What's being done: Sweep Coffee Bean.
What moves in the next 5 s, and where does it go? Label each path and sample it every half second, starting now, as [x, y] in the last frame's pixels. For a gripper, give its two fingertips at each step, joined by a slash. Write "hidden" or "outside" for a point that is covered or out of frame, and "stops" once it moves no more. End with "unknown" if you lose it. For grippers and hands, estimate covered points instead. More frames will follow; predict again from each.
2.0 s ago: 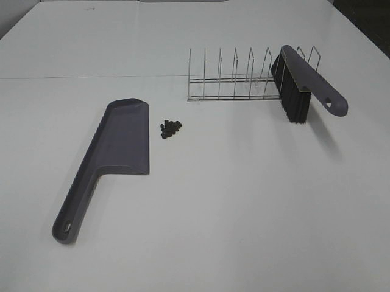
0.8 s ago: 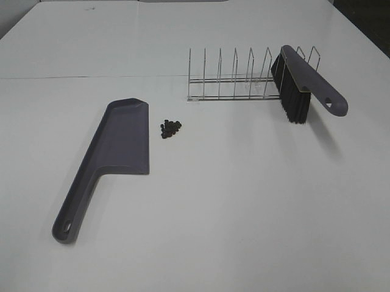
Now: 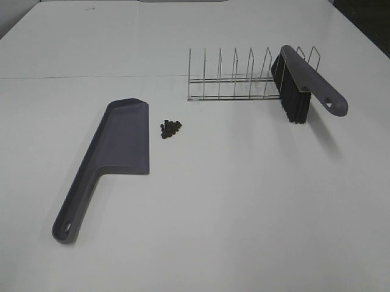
left gripper: outside outside outside outside outside outside [0, 107]/[35, 109] [14, 128]/[52, 130] [37, 163]/[80, 163] [56, 191]/[102, 191] [63, 195]/[96, 196]

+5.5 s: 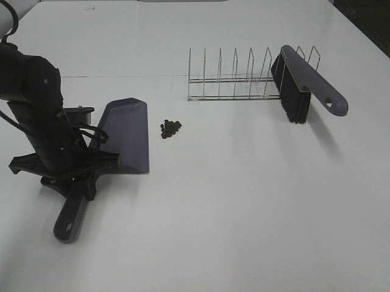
gray dustpan: [110, 158] [105, 137] stops
gray brush with black bristles: [303, 86] [303, 86] [303, 86] [303, 86] [303, 86] [303, 86] [303, 86] [303, 86] [302, 80] [309, 57] [322, 30]
left gripper: [69, 198]/[91, 200] [63, 180]/[86, 182] stops
right gripper: outside outside outside outside [341, 21]/[379, 21] [302, 21]/[343, 19] [287, 45]/[323, 44] [285, 69]/[314, 69] [289, 72]/[308, 70] [297, 54]/[315, 48] [306, 27]/[325, 19]

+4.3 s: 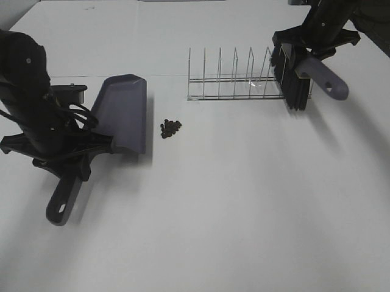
gray dustpan: [105, 137] [105, 137] [103, 139] [103, 156] [112, 161] [116, 161] stops
gray brush with black bristles: [303, 72] [322, 28] [318, 40] [292, 99] [270, 136] [218, 153] [168, 148] [200, 130] [261, 111] [322, 91] [331, 94]
pile of dark coffee beans: [170, 128] [170, 128] [170, 128] [170, 128] [170, 128] [169, 129] [131, 142] [118, 147] stops
left gripper: [62, 179]/[85, 181] [62, 179]/[85, 181] [59, 181]/[82, 183] [59, 195]/[81, 199] [67, 200]/[89, 203] [72, 200]/[93, 204] stops
right gripper: [292, 68]/[310, 63] [307, 26]/[325, 19] [303, 37]/[323, 28] [274, 96]/[295, 88] [249, 130]/[269, 124] [198, 148]/[216, 139] [149, 150]/[168, 140] [182, 133]/[202, 124] [244, 112]/[264, 103] [306, 90]/[326, 82] [314, 91]/[334, 83]

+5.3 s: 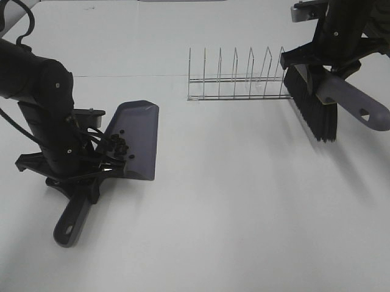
gray dustpan: [116, 161] [116, 161] [116, 161] [116, 161] [116, 161] [116, 161] [116, 161] [119, 158] [129, 157] [134, 160] [134, 161]
gray brush with black bristles: [328, 99] [320, 94] [314, 87] [312, 79] [308, 80] [306, 79] [305, 81] [304, 85] stops
pile of dark coffee beans: [118, 147] [118, 147] [118, 147] [118, 147] [118, 147] [118, 147] [118, 147] [121, 145] [129, 143] [134, 147] [134, 148]
left gripper: [72, 200]/[94, 204] [72, 200]/[94, 204] [72, 200]/[94, 204] [72, 200]/[94, 204] [72, 200]/[94, 204] [72, 200]/[94, 204] [72, 200]/[94, 204] [76, 199]/[98, 202] [87, 198]/[109, 200] [90, 194]/[119, 196] [63, 160]/[105, 163]
right gripper: [311, 95]/[331, 87] [306, 92]/[325, 85] [301, 86]/[319, 81] [299, 78]/[317, 74] [296, 78]/[314, 74] [295, 77]/[313, 73] [294, 76]/[321, 72] [294, 70]/[337, 66] [297, 61]/[341, 57] [298, 64]/[343, 59] [300, 62]/[346, 57]

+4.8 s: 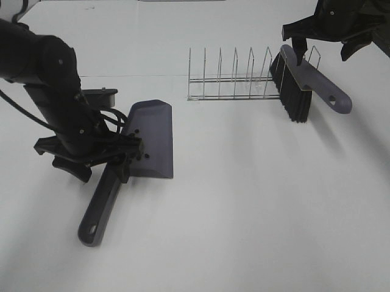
left gripper: [86, 182]/[125, 182] [28, 126]/[74, 134] outside outside outside outside outside outside outside outside outside
right gripper: [299, 66]/[344, 61] [301, 57]/[349, 52] [325, 68]/[373, 63] [341, 76]/[389, 71] outside outside outside outside outside outside outside

